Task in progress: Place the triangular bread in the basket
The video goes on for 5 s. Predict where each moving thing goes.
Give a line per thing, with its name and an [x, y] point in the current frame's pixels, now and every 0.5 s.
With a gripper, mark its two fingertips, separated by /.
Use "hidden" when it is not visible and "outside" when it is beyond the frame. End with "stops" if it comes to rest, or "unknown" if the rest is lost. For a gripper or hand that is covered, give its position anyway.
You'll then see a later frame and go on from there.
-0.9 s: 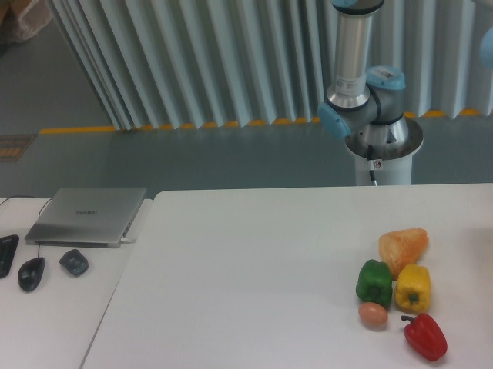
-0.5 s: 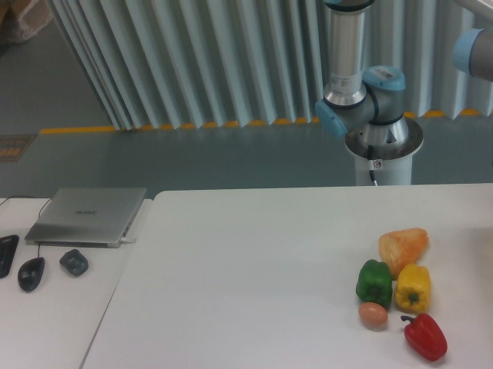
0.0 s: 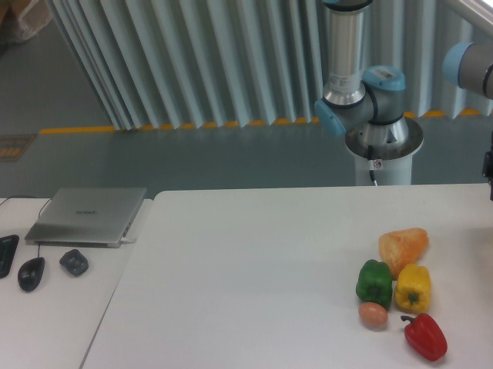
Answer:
triangular bread: [402, 249] [402, 249] [402, 249] [402, 249] [402, 249] [402, 249] [402, 250] [401, 251] [408, 244] [418, 237] [462, 239]
gripper: outside outside/[484, 203] [489, 237]/[452, 214] [443, 245]/[412, 219] [434, 253]/[405, 227] [425, 261]/[399, 234] [418, 264]/[394, 235] [411, 265]/[394, 242] [408, 253]/[405, 248] [415, 240]/[411, 236] [452, 242]/[447, 238]

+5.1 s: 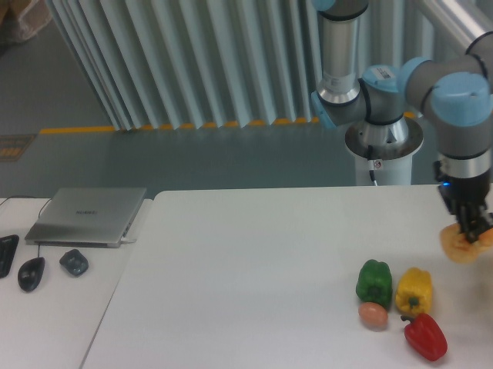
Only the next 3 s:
triangular bread: [467, 239] [491, 231] hidden hidden hidden hidden hidden
gripper: [457, 243]/[452, 239] outside outside outside outside outside outside/[485, 211]

